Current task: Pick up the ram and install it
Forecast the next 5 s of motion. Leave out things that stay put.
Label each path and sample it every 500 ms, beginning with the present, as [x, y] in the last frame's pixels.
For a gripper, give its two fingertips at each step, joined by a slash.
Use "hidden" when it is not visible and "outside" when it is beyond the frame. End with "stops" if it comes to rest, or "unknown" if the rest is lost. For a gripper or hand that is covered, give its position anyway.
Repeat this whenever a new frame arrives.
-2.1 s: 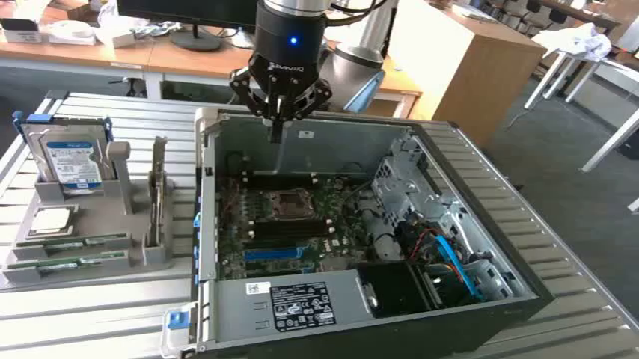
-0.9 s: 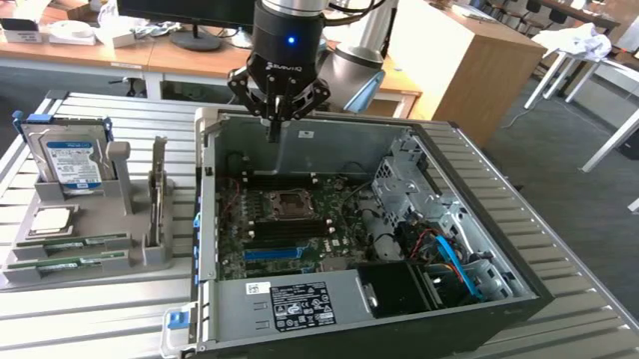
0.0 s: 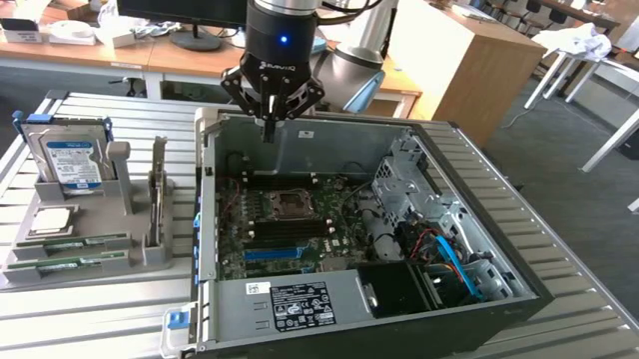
gripper: [267, 139]/[267, 139] [264, 139]/[264, 139] [260, 139]/[259, 139] [254, 138]/[254, 138] [248, 138]/[248, 138] [241, 138]/[241, 138] [233, 138]/[233, 138] [227, 138]/[227, 138] [221, 138]/[221, 138] [215, 138]/[215, 138] [207, 138]/[207, 138]

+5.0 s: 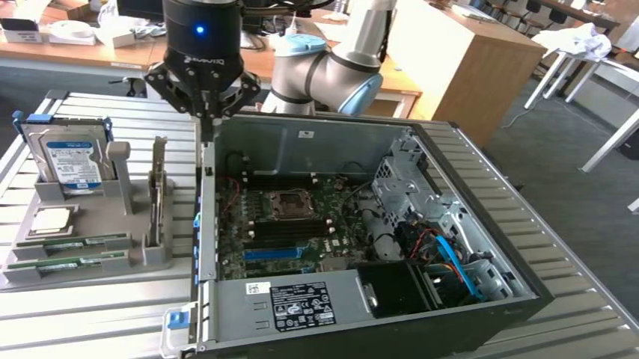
gripper: [207, 138]/[207, 138] [198, 137]/[198, 137] [187, 137]/[187, 137] [178, 137]/[178, 137] [169, 137]/[169, 137] [160, 137]/[160, 137] [151, 137]/[151, 137] [140, 137]/[140, 137] [128, 137]/[128, 137] [116, 137]/[116, 137] [105, 137]/[105, 137]

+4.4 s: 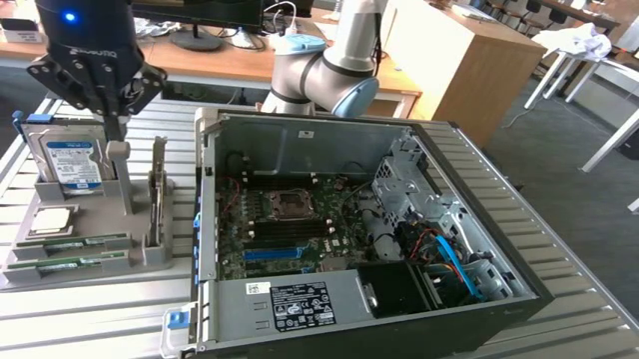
gripper: [119, 137]/[118, 137] [107, 137]/[107, 137] [97, 137]/[97, 137] [87, 137]/[87, 137] [78, 137]/[77, 137] [68, 137]/[68, 137] [59, 137]/[59, 137] [56, 137]/[55, 137] stops

